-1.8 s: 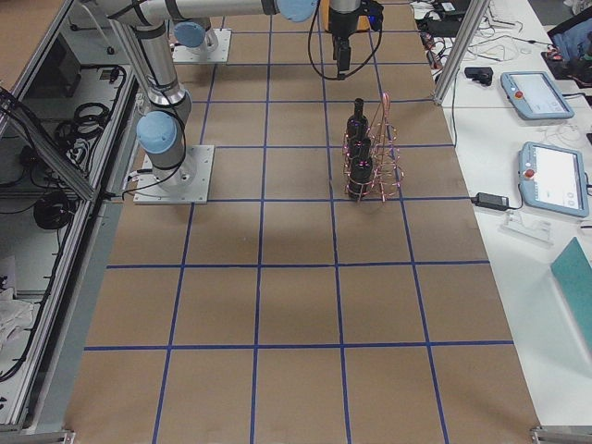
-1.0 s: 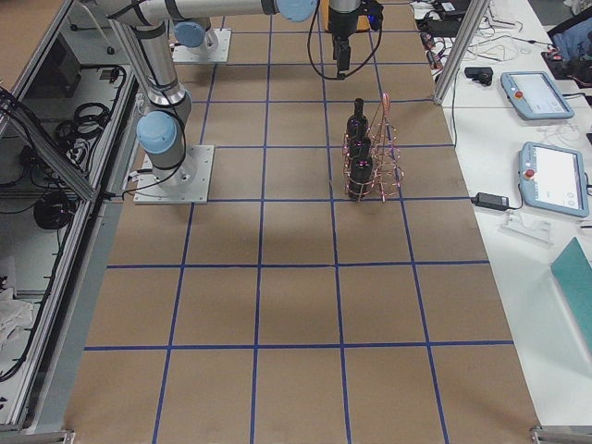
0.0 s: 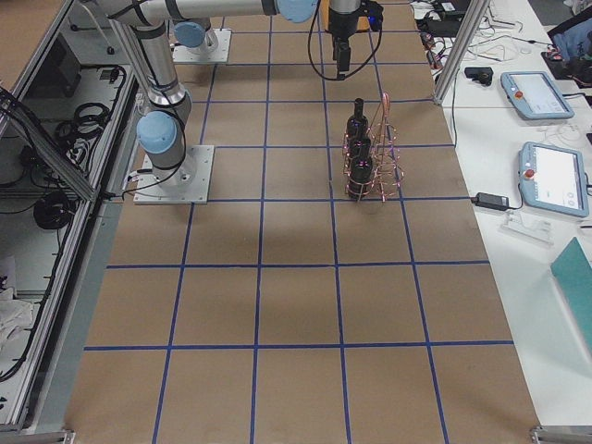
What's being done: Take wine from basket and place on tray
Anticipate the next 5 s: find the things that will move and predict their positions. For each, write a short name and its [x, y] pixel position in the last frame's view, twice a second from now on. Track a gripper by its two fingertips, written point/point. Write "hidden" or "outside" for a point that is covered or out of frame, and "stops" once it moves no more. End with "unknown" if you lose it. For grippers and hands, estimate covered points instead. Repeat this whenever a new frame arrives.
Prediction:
dark wine bottle: [359, 153] [359, 153] [359, 153] [359, 153] [359, 153] [359, 153] [359, 153] [359, 148] [360, 137] [355, 124] [326, 99]
robot's right gripper: [337, 60]/[341, 79] [337, 61]/[340, 79] [336, 60]/[340, 79] [337, 61]/[340, 80] [351, 75]/[356, 93] [362, 99]/[368, 118] [362, 111]/[368, 130] [362, 119]/[366, 132] [363, 120]/[365, 127] [363, 86]/[365, 93] [330, 55]/[331, 62]

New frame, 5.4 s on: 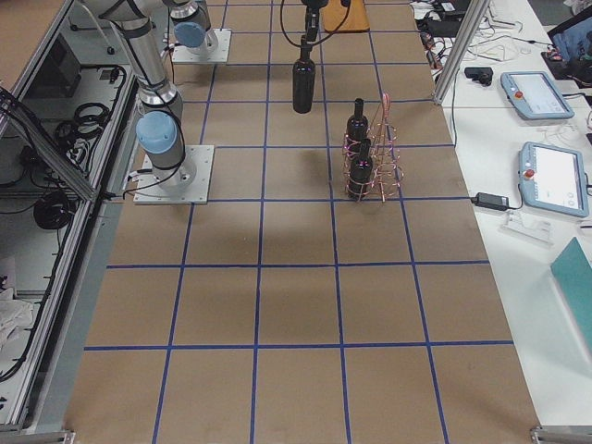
dark wine bottle: [303, 80] [305, 63] [303, 57] [301, 53] [301, 56] stops
robot's left gripper: outside outside outside outside outside outside outside outside/[304, 6] [300, 10]/[305, 23] [303, 20]/[308, 33] [299, 31]/[303, 42]
robot's right gripper: [308, 44]/[308, 49] [306, 32]/[306, 37] [302, 22]/[302, 27] [302, 24]/[302, 29] [300, 26]/[300, 32] [313, 18]/[314, 32] [333, 38]/[333, 54] [333, 45]/[334, 61] stops

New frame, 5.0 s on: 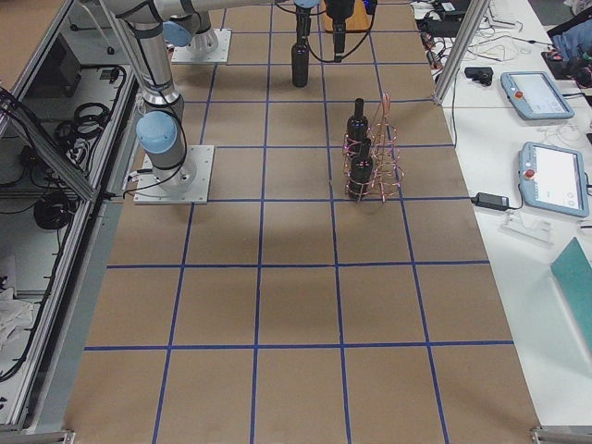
dark wine bottle: [300, 60] [300, 60] [300, 60] [300, 60] [303, 57] [313, 45] [323, 33] [328, 16] [329, 4] hidden hidden
robot's left gripper: [299, 30]/[303, 42] [297, 29]/[300, 41] [299, 29]/[301, 39] [300, 30]/[302, 38] [300, 32]/[301, 37] [310, 22]/[311, 27] [323, 3]/[324, 7] outside outside outside outside

